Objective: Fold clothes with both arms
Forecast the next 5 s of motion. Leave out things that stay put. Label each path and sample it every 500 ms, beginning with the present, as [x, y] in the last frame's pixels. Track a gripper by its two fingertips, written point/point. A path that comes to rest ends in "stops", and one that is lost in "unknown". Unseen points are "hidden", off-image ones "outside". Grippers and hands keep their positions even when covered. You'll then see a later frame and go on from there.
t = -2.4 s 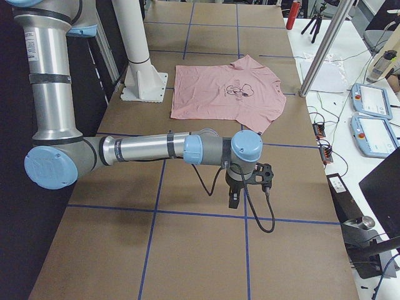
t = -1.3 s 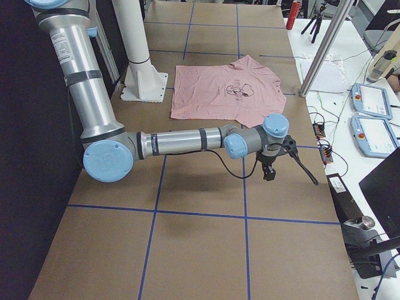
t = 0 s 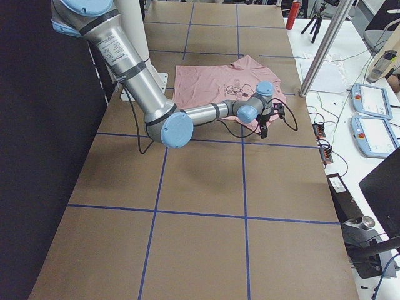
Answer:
robot's left gripper: [252, 1]/[248, 6] [252, 1]/[248, 6] [252, 1]/[248, 6] [252, 1]/[248, 6] [252, 1]/[248, 7] [252, 2]/[248, 7] [252, 2]/[249, 7] [254, 7]/[251, 12] [252, 30]/[252, 36] [248, 47]/[248, 53] [247, 53]/[247, 59]
robot's right gripper: [260, 125]/[263, 138] [259, 126]/[262, 137] [258, 130]/[260, 137] [259, 131]/[260, 134] [262, 122]/[262, 122] [259, 102]/[259, 102] [259, 97]/[259, 97] [258, 93]/[259, 98] [253, 91]/[253, 102] [259, 106]/[260, 118] [261, 109]/[262, 121]

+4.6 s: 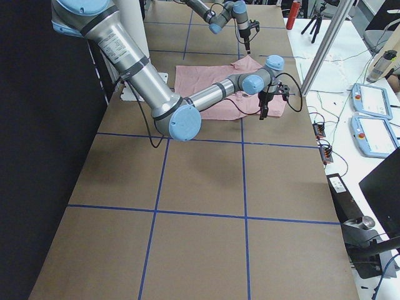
robot's left gripper: [248, 49]/[248, 55] [246, 54]/[247, 60] [246, 56]/[246, 60] [247, 59]/[247, 59] [247, 61]/[247, 61] [248, 77]/[249, 77] [247, 75]/[250, 78] [233, 62]/[236, 67] [219, 49]/[220, 54] [217, 46]/[217, 51] [217, 46]/[217, 51]
robot's right gripper: [260, 107]/[261, 120] [261, 109]/[262, 121] [261, 109]/[262, 121] [261, 109]/[262, 122] [260, 110]/[261, 123] [260, 112]/[261, 125] [258, 111]/[259, 124] [233, 108]/[233, 121] [198, 107]/[195, 119] [180, 108]/[176, 119] [176, 113]/[172, 124]

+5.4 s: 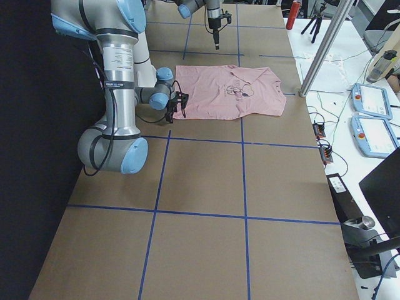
robot's left gripper: [217, 46]/[217, 51] [217, 46]/[217, 51] [217, 46]/[217, 51] [207, 50]/[209, 55] [184, 57]/[188, 63] [177, 62]/[181, 69] [177, 64]/[180, 70] [177, 66]/[179, 70] [177, 68]/[177, 68] [176, 62]/[176, 62] [173, 53]/[173, 53]
robot's right gripper: [175, 113]/[172, 123] [174, 115]/[172, 121] [172, 118]/[172, 118] [175, 115]/[175, 115] [177, 112]/[177, 112] [178, 110]/[178, 110] [178, 110]/[178, 110] [179, 110]/[178, 110] [179, 110]/[179, 111] [179, 109]/[179, 109] [171, 106]/[171, 107]

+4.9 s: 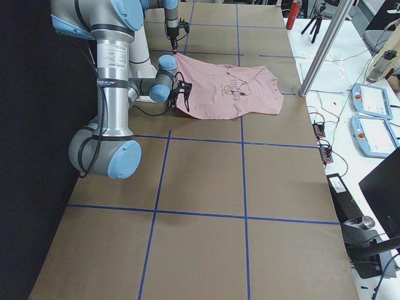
pink t-shirt: [225, 89] [223, 89] [221, 89] [220, 89] [227, 89] [234, 88] stops
robot's left gripper: [174, 54]/[174, 54] [164, 46]/[164, 46] [170, 42]/[170, 43] [198, 43]/[198, 43] [224, 48]/[225, 48] [245, 57]/[245, 57] [248, 60]/[248, 60] [250, 60]/[250, 60] [249, 59]/[251, 61] [248, 54]/[252, 60] [248, 51]/[252, 57]
robot's right gripper: [174, 107]/[174, 107] [158, 101]/[158, 102] [170, 99]/[170, 99] [214, 101]/[214, 101] [246, 102]/[246, 102] [258, 104]/[258, 104] [259, 107]/[259, 108] [260, 106]/[260, 106] [258, 105]/[259, 109] [246, 101]/[247, 113] [225, 102]/[223, 114]

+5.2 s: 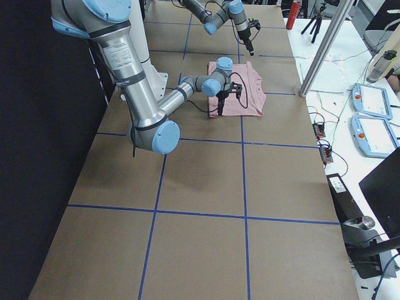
pink t-shirt: [236, 89] [236, 89] [236, 89] [236, 89] [229, 95] [210, 105] [201, 109] [198, 110] stops
robot's left gripper: [248, 51]/[252, 57] [247, 50]/[251, 56] [246, 49]/[250, 55] [246, 49]/[250, 55] [246, 49]/[250, 55] [246, 49]/[250, 55] [241, 51]/[245, 56] [213, 61]/[217, 67] [189, 73]/[195, 80] [191, 74]/[196, 81] [193, 76]/[196, 80]
robot's right gripper: [221, 104]/[220, 115] [216, 107]/[215, 118] [214, 111]/[213, 118] [213, 114]/[213, 115] [205, 115]/[205, 115] [171, 120]/[171, 120] [151, 115]/[151, 118] [174, 102]/[171, 114] [192, 98]/[188, 111] stops

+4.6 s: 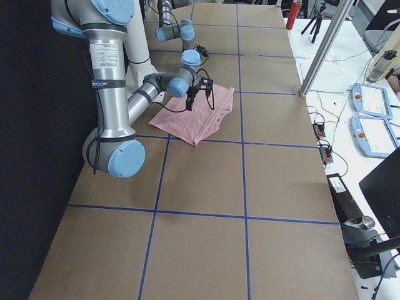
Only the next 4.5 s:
pink t-shirt: [194, 112] [196, 109] [197, 106] [202, 101] [212, 97] [223, 94] [229, 92] stops
robot's left gripper: [191, 74]/[196, 81] [193, 77]/[196, 80] [201, 76]/[201, 76] [220, 69]/[220, 69] [246, 71]/[246, 71] [261, 74]/[261, 74] [263, 72]/[265, 76] [243, 63]/[248, 68] [210, 62]/[216, 67] [190, 70]/[198, 75]

